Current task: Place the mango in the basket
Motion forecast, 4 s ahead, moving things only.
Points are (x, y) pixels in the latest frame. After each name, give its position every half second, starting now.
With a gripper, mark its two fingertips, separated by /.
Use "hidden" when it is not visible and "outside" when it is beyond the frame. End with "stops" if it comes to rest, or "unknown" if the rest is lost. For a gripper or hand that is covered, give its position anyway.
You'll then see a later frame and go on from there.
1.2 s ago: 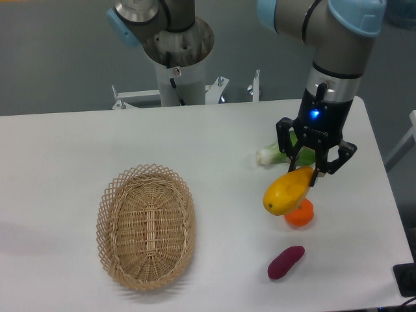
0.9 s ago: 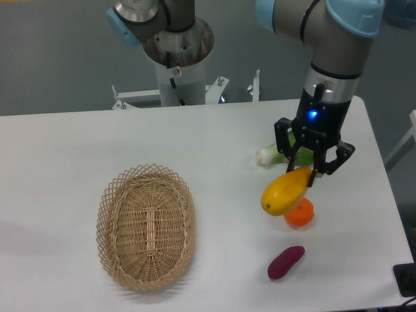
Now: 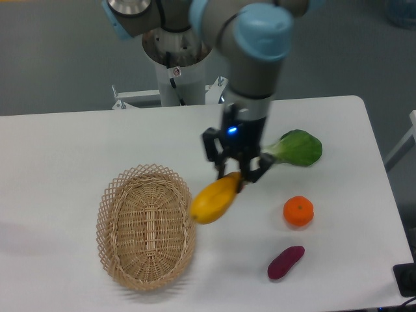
yellow mango: (215, 199) (160, 223) (140, 236) (138, 236) (140, 239) stops
gripper: (234, 186)/(223, 181) (176, 210)/(166, 206) (162, 223)/(154, 218) (160, 225)/(151, 218) (166, 231)/(144, 212) (182, 235)/(155, 215) (244, 232)/(212, 211) (303, 200)/(267, 178) (336, 169)/(301, 143)

